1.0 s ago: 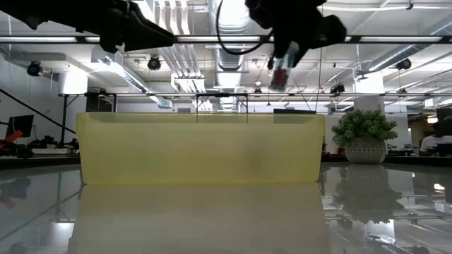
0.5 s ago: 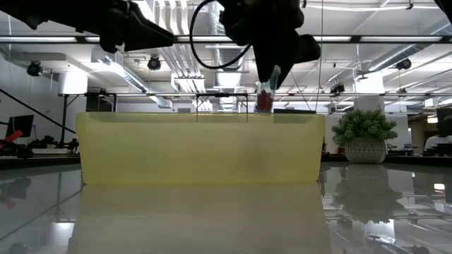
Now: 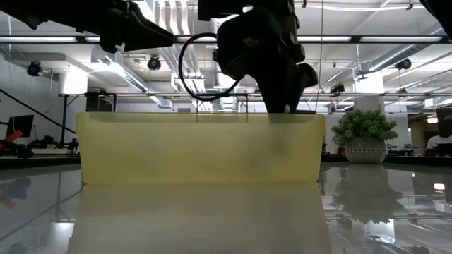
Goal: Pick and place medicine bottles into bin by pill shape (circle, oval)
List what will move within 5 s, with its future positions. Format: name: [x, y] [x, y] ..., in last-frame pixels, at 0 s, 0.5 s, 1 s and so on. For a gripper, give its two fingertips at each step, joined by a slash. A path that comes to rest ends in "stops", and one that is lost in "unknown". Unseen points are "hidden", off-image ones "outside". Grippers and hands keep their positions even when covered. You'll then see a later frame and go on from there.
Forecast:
robot's left gripper: [171, 35]/[171, 40] [172, 32]/[172, 36] [171, 32]/[172, 36] [171, 32]/[172, 35] [171, 32]/[172, 35] [171, 26]/[173, 29] [152, 6]/[150, 4] [123, 14]/[117, 11] [102, 15]/[98, 12] [103, 27]/[102, 27] [105, 43]/[103, 43]
robot's right gripper: [273, 127]/[279, 130] [271, 128]/[277, 132] [269, 132]/[275, 135] [262, 145]/[268, 147] [259, 142]/[268, 146] [248, 80]/[258, 90] [230, 1]/[232, 9] [257, 7]/[256, 13] [295, 21]/[293, 24] [329, 21]/[328, 22] [351, 36]/[350, 36]

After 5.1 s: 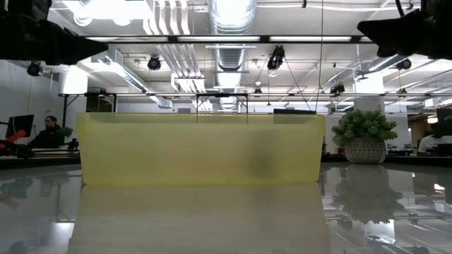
robot's left gripper: [105, 47]/[104, 47] [107, 60]/[106, 60] [109, 69]/[109, 69] [110, 72]/[109, 73] [111, 76]/[110, 76] [111, 80]/[110, 81] [111, 82]/[110, 82] stops
robot's right gripper: [355, 35]/[354, 35] [355, 53]/[353, 54] [355, 62]/[353, 63] stops

